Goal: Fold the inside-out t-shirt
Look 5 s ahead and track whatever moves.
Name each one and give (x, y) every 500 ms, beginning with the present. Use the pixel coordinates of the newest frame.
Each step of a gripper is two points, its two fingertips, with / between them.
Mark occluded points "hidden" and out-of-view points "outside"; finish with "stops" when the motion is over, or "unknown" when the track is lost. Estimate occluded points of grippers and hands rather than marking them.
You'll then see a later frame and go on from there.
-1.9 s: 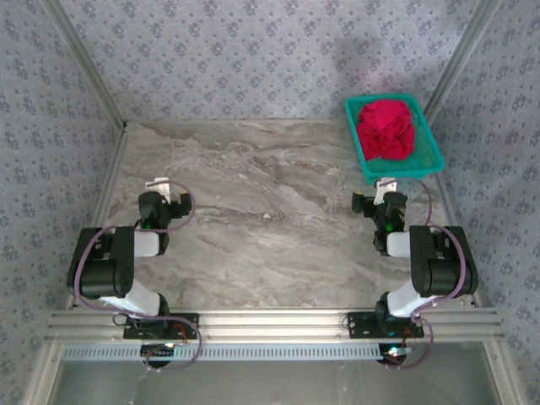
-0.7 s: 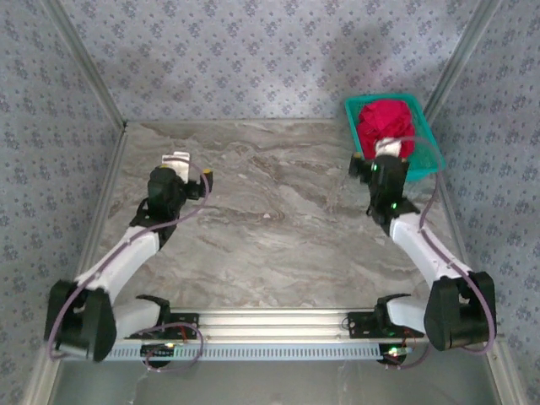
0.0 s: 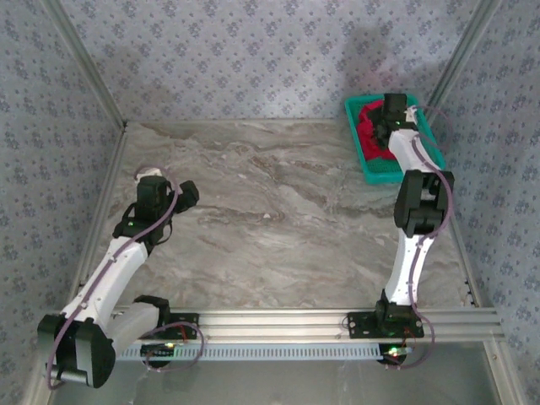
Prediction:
red t-shirt: (386, 129) (386, 130) (355, 121) (325, 112) (281, 158) (266, 173) (265, 174) (264, 173) (258, 169) (235, 181) (240, 195)
robot's left gripper: (161, 200)/(189, 187) (164, 202)/(191, 188) (165, 201)/(189, 188) (171, 202)/(193, 190) (173, 202)/(196, 192) (193, 216)/(214, 205) (210, 198)/(231, 190) (215, 191)/(230, 186) (193, 177)/(193, 177) (124, 157)/(124, 157) (149, 159)/(149, 159)
robot's right gripper: (375, 116)/(383, 138) (378, 122)/(378, 122) (375, 94)/(375, 94) (344, 47)/(344, 47) (287, 101)/(287, 101) (264, 150)/(284, 154) (275, 212)/(293, 214) (272, 216)/(290, 218) (296, 207)/(296, 207) (348, 164)/(348, 164) (341, 158)/(341, 158)

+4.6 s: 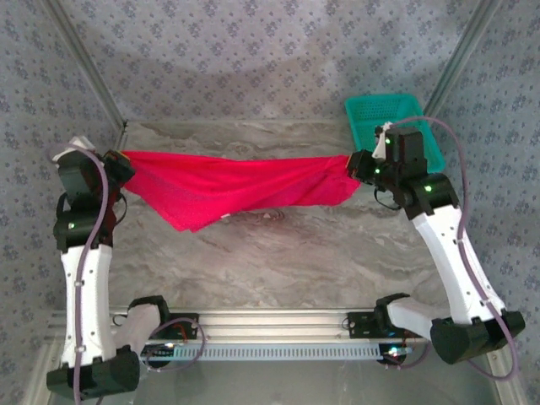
red t-shirt: (229, 184) (243, 198) (251, 206) (251, 206) (251, 206) (255, 202) (265, 186) (248, 160) (243, 176) (257, 208) (257, 211)
robot's left gripper: (119, 157)/(119, 157) (162, 171)/(162, 171) (184, 198)/(195, 192) (203, 252)/(218, 246) (211, 249)/(214, 248) (205, 223)/(205, 223) (162, 179)/(162, 179) (127, 124)/(127, 124) (83, 114)/(83, 114) (162, 149)/(171, 142) (178, 181)/(191, 170)
robot's right gripper: (351, 162)/(352, 162) (335, 160)/(335, 160) (320, 173)/(334, 177) (317, 200)/(333, 203) (322, 194)/(337, 197) (322, 180)/(323, 180) (336, 139)/(336, 139) (351, 109)/(351, 109) (376, 104)/(377, 104) (314, 118)/(318, 120) (301, 156)/(314, 161)

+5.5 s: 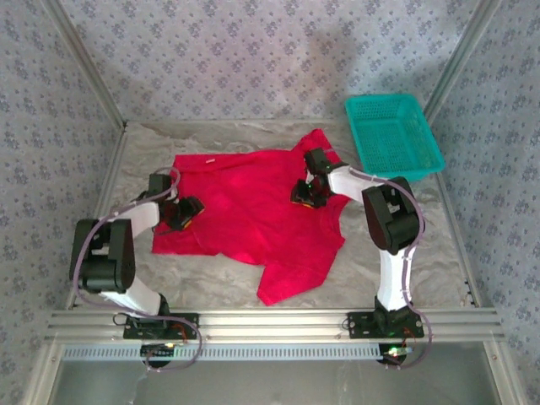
red t-shirt: (256, 215) (255, 231) (255, 231) (255, 231) (255, 227) (255, 225) (255, 225) (255, 225) (250, 219) (243, 214) (245, 208)
robot's left gripper: (190, 221)/(201, 210) (172, 235)/(183, 222) (171, 223)/(181, 211) (171, 223)/(181, 211) (171, 223)/(181, 211) (165, 202)/(175, 191) (166, 180)/(173, 170) (174, 173)/(174, 173) (164, 136)/(164, 136) (157, 164)/(169, 150) (187, 195)/(199, 183)
robot's right gripper: (294, 200)/(304, 203) (296, 220)/(308, 222) (304, 171)/(317, 175) (314, 156)/(314, 156) (312, 106)/(322, 111) (290, 152)/(303, 156) (293, 180)/(306, 183) (296, 180)/(307, 182) (304, 188)/(315, 191) (296, 215)/(310, 217) (301, 225)/(315, 228)

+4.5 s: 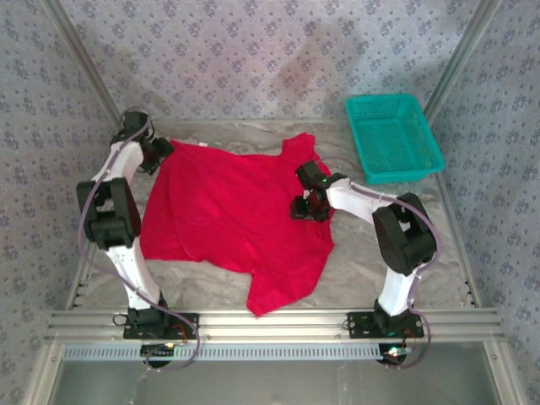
red t-shirt: (243, 214) (245, 208) (250, 204) (265, 211) (259, 213) (257, 215) (259, 218) (262, 220) (258, 200) (256, 188) (256, 188)
robot's left gripper: (158, 165)/(170, 151) (187, 196)/(198, 184) (210, 225)/(221, 214) (232, 192)/(248, 187) (230, 192)/(242, 185) (223, 221)/(235, 212) (217, 193)/(229, 183) (205, 174)/(214, 164) (192, 152)/(201, 142) (208, 190)/(221, 183) (224, 236)/(238, 231)
robot's right gripper: (296, 216)/(310, 217) (301, 224)/(315, 227) (292, 170)/(305, 172) (299, 165)/(313, 167) (311, 204)/(326, 208) (299, 170)/(312, 174) (294, 165)/(308, 168) (294, 179)/(307, 183) (300, 145)/(312, 150) (299, 187)/(312, 189) (311, 240)/(325, 241)

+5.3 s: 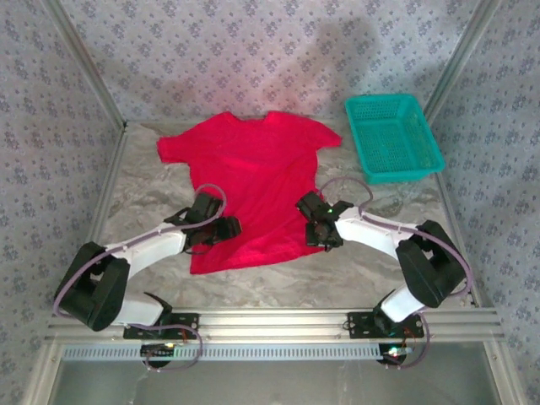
red t-shirt: (256, 188) (255, 188) (254, 188) (254, 186) (257, 186) (263, 181) (267, 178) (270, 177) (273, 174) (267, 165) (263, 167)
robot's left gripper: (222, 234)/(237, 229) (221, 234)/(235, 228) (251, 227)/(268, 235) (289, 226)/(304, 244) (251, 212)/(261, 219) (237, 215)/(237, 215) (308, 201)/(308, 201) (304, 188)/(304, 188) (299, 184)/(299, 184) (298, 167)/(298, 167) (264, 153)/(264, 153)
robot's right gripper: (314, 240)/(327, 240) (323, 241)/(324, 241) (320, 225)/(320, 225) (321, 219)/(321, 219) (345, 209)/(345, 209) (349, 204)/(349, 204) (360, 180)/(365, 182) (328, 232)/(328, 233) (280, 183)/(291, 188) (258, 159)/(275, 173) (272, 180)/(272, 180)

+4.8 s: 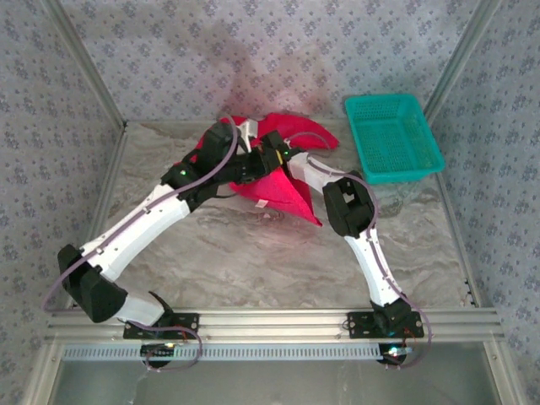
red t-shirt: (265, 160) (260, 177) (270, 201) (275, 207) (280, 213) (280, 215) (260, 196) (253, 191) (256, 189) (263, 192) (275, 211)
robot's left gripper: (281, 160)/(281, 160) (226, 142)/(226, 142) (213, 171)/(213, 171) (204, 196)/(212, 189) (264, 204)/(277, 208) (283, 203)/(283, 203) (246, 143)/(246, 143) (255, 173)/(255, 173) (254, 172)/(254, 172) (237, 167)/(237, 167) (236, 184)/(244, 180)
robot's right gripper: (267, 171)/(268, 173) (279, 175)/(279, 175) (295, 153)/(295, 153) (325, 195)/(325, 195) (320, 196)/(320, 196) (325, 192)/(325, 192) (344, 207)/(344, 207) (308, 203)/(323, 206) (270, 184)/(277, 185) (290, 184)/(291, 184) (295, 200)/(299, 201)

